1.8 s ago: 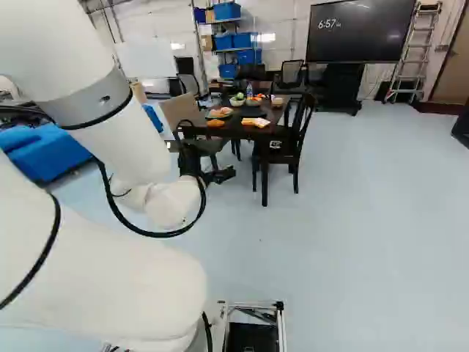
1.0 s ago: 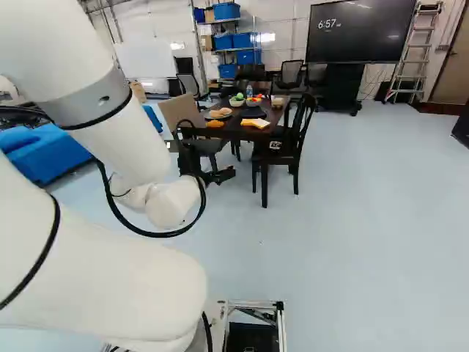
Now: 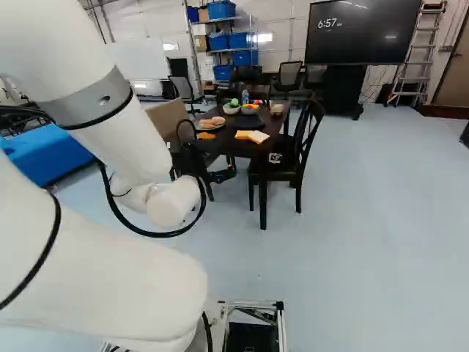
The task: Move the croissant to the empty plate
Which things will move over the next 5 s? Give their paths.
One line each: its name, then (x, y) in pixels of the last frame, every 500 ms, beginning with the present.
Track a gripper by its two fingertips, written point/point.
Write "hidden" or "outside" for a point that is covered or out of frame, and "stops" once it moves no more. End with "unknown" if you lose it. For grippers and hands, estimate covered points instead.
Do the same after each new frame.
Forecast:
golden-brown croissant: (206, 136) (212, 145) (216, 155) (213, 167) (207, 182) (196, 190) (193, 192) stops
black gripper with orange fingertips: (232, 169)/(197, 166) (232, 169)/(197, 166) (232, 169)/(197, 166) (232, 169)/(197, 166) (232, 169)/(197, 166) (232, 169)/(197, 166) (232, 169)/(197, 166) (232, 166)/(196, 163) (232, 163)/(195, 160) (231, 160)/(194, 156) (230, 159)/(193, 155)

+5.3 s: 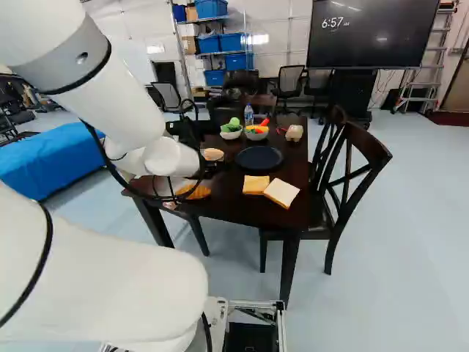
black gripper with orange fingertips: (229, 160)/(191, 156) (228, 165)/(189, 161) (227, 169)/(187, 167) (225, 174)/(184, 172) (221, 177)/(182, 178) (215, 180)/(177, 178) (211, 183)/(173, 177) (203, 186)/(168, 177) (194, 188)/(167, 174) (186, 190)/(170, 167) (180, 187)/(178, 162)

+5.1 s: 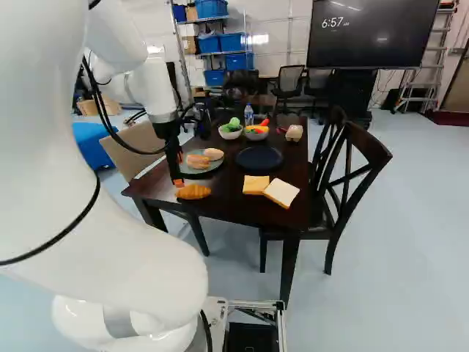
golden-brown croissant: (193, 192) (193, 192) (193, 192) (193, 192) (193, 192) (193, 193) (193, 194) (193, 194) (196, 187) (202, 176) (207, 165)
black gripper with orange fingertips: (180, 186)/(180, 161) (182, 187)/(183, 163) (188, 193)/(191, 169) (193, 198)/(196, 177) (193, 198)/(196, 177) (193, 197)/(195, 186) (193, 196)/(195, 188) (193, 196)/(195, 188) (196, 189)/(198, 181) (202, 178)/(204, 170) (207, 166)/(209, 159)

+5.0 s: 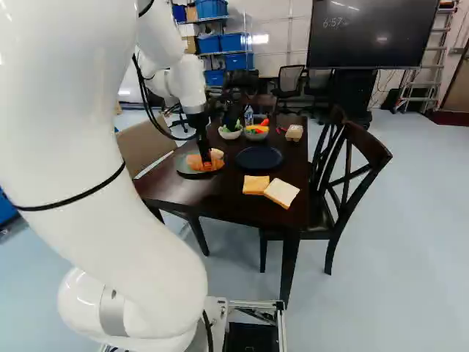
golden-brown croissant: (207, 165) (219, 160) (230, 155) (240, 151) (249, 149) (255, 152) (255, 157) stops
black gripper with orange fingertips: (207, 166)/(209, 159) (219, 162)/(220, 155) (230, 157)/(231, 150) (241, 153)/(241, 146) (250, 151)/(250, 145) (255, 153)/(255, 147) (255, 158)/(255, 151) (254, 159)/(255, 150) (254, 156)/(255, 144) (254, 153)/(256, 139) (252, 148)/(255, 130)

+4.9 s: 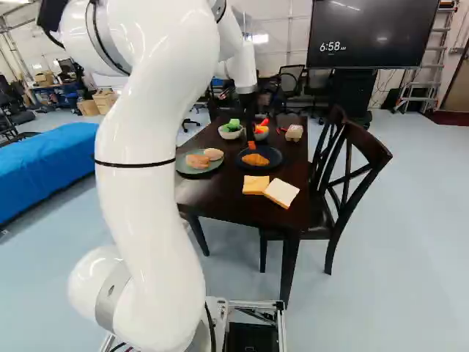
black gripper with orange fingertips: (252, 149)/(255, 131) (251, 144)/(254, 127) (250, 142)/(254, 125) (250, 145)/(253, 127) (249, 148)/(251, 130) (249, 150)/(249, 133) (247, 153)/(243, 136) (245, 156)/(236, 140) (242, 159)/(223, 144) (239, 161)/(211, 151) (236, 164)/(203, 158)

